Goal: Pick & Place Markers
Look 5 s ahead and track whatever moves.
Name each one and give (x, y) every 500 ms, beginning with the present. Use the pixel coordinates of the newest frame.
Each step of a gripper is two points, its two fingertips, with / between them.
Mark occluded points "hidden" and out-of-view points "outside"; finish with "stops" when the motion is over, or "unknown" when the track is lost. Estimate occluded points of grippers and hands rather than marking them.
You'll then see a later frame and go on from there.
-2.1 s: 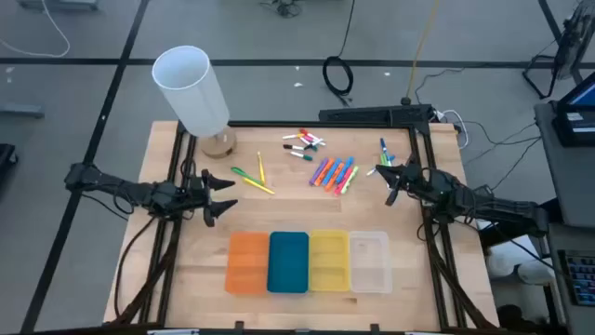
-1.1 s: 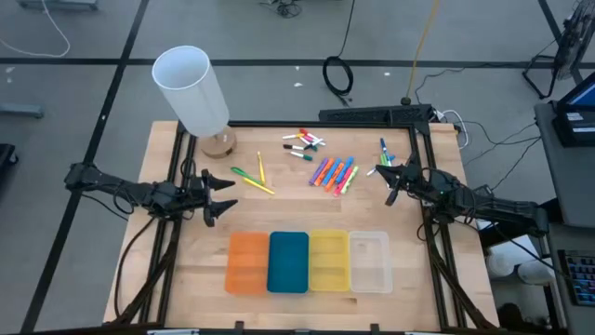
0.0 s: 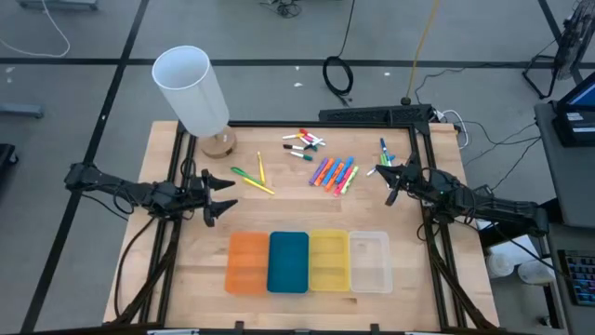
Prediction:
robot's right gripper: (374, 170)/(374, 170) (374, 170)/(374, 170) (374, 170)/(374, 170) (374, 170)/(374, 170) (375, 168)/(375, 168) (375, 169)/(375, 169) (375, 169)/(375, 169) (374, 164)/(380, 158) (378, 171)/(386, 168) stops

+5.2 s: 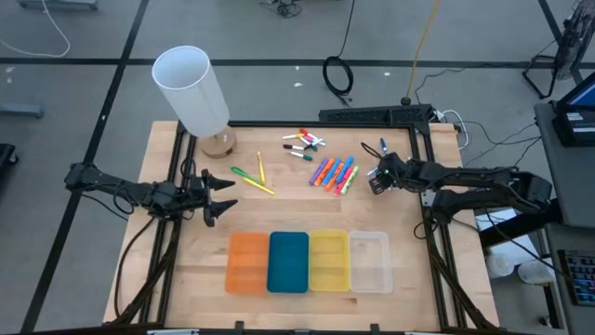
light green marker: (389, 172) hidden (377, 174) (358, 171) (350, 176) (343, 184) (324, 195) (320, 196) (317, 196) (316, 195) (281, 216)
robot's left gripper: (236, 184)/(238, 202) (236, 184)/(238, 202) (236, 184)/(238, 202) (236, 184)/(238, 202) (236, 184)/(238, 201) (233, 173)/(236, 188) (250, 167)/(255, 183) (307, 186)/(308, 208) (325, 182)/(326, 205) (325, 192)/(325, 194) (291, 211)/(291, 214)
robot's right gripper: (379, 176)/(387, 172) (384, 179)/(389, 177) (375, 177)/(376, 176) (353, 171)/(354, 170) (346, 175)/(346, 174) (339, 184)/(339, 182) (322, 195)/(321, 193) (315, 194)/(315, 192) (316, 198)/(315, 197) (316, 198)/(316, 196) (315, 199)/(315, 192)

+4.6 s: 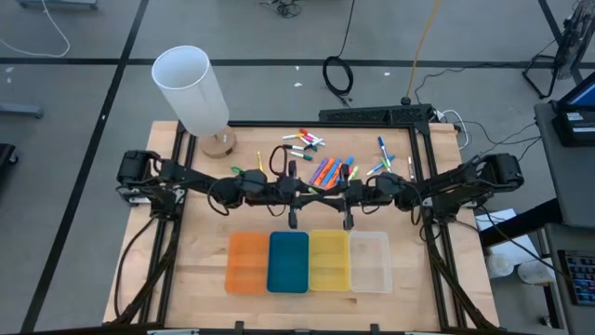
light green marker: (315, 195) (272, 221) (252, 245) (243, 263) (240, 270) stops
brown marker: (411, 173) (411, 173) (411, 173) (411, 173) (411, 173) (410, 173) (409, 173) (400, 177) (394, 180) stops
green marker: (390, 173) (390, 173) (390, 173) (390, 173) (390, 173) (390, 173) (390, 173) (384, 179) (370, 188) (363, 192) (363, 192)
dark blue marker: (384, 152) (384, 152) (384, 152) (384, 152) (384, 152) (384, 152) (384, 152) (382, 152) (370, 152) (355, 153) (351, 154)
robot's left gripper: (324, 193)/(325, 195) (276, 223)/(276, 225) (255, 243)/(257, 247) (260, 228)/(260, 243) (250, 165)/(257, 182) (256, 160)/(262, 177) stops
robot's right gripper: (316, 199)/(315, 195) (316, 199)/(316, 191) (327, 191)/(326, 184) (341, 178)/(345, 170) (389, 167)/(397, 163) (401, 167)/(407, 166) (417, 168)/(417, 168) (412, 172)/(412, 172) (404, 161)/(404, 161) (385, 167)/(391, 162) (387, 180)/(394, 174)

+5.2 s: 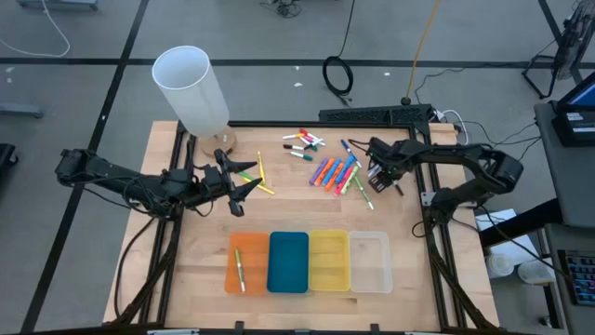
brown marker: (394, 180) (386, 178) (364, 180) (328, 186) (315, 190) (311, 195) (290, 219) (270, 243) (256, 254) (256, 254) (260, 261)
robot's left gripper: (258, 163)/(263, 178) (258, 164)/(263, 178) (262, 169)/(265, 184) (281, 172)/(284, 186) (308, 187)/(308, 201) (325, 188)/(325, 203) (326, 192)/(326, 194) (292, 242)/(292, 244) (258, 249)/(259, 251) (255, 253)/(257, 257) (257, 221)/(258, 227)
robot's right gripper: (389, 182)/(395, 177) (390, 184)/(391, 183) (358, 170)/(359, 169) (322, 188)/(322, 187) (314, 190)/(314, 190) (314, 191)/(314, 190) (314, 192)/(314, 189) (322, 198)/(322, 188) (324, 196)/(324, 187) (326, 199)/(326, 189) (338, 183)/(341, 172)

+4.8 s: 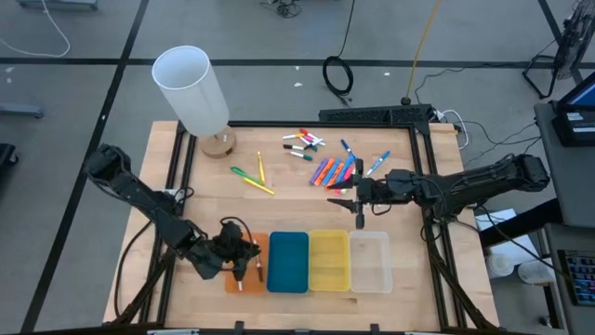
green marker: (369, 190) (371, 189) (371, 189) (371, 189) (372, 189) (373, 189) (370, 189) (360, 188) (342, 191) (334, 192) (331, 193)
robot's left gripper: (260, 247)/(262, 252) (240, 179)/(243, 184) (249, 153)/(253, 157) (257, 143)/(266, 155) (271, 167)/(274, 184) (274, 172)/(275, 190) (274, 172)/(275, 190) (274, 172)/(275, 189) (285, 172)/(285, 190) (311, 181)/(310, 198) (334, 188)/(333, 205)
robot's right gripper: (327, 197)/(328, 187) (360, 172)/(367, 162) (369, 177)/(378, 169) (370, 180)/(379, 173) (369, 187)/(378, 180) (376, 195)/(382, 189) (384, 199)/(384, 198) (362, 191)/(362, 191) (338, 189)/(338, 188) (329, 195)/(329, 194) (328, 196)/(328, 194)

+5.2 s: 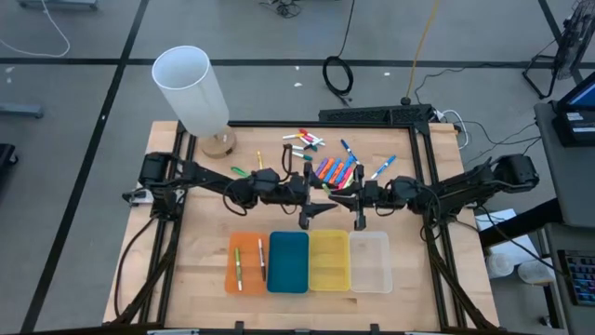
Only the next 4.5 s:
green marker: (329, 194) (323, 198) (297, 217) (253, 251) (250, 254) (246, 274) (256, 269) stops
robot's left gripper: (339, 187)/(338, 205) (338, 196)/(337, 198) (302, 240)/(301, 242) (262, 246)/(262, 247) (256, 251)/(257, 255) (254, 254)/(254, 263) (245, 214)/(245, 228) (234, 162)/(241, 173) (240, 156)/(247, 166) (241, 156)/(247, 166)
robot's right gripper: (328, 197)/(328, 195) (328, 199)/(328, 197) (330, 198)/(331, 189) (338, 196)/(338, 186) (339, 196)/(339, 186) (338, 197)/(338, 188) (338, 197)/(338, 187) (363, 158)/(370, 154) (381, 155)/(390, 153) (378, 163)/(386, 161)

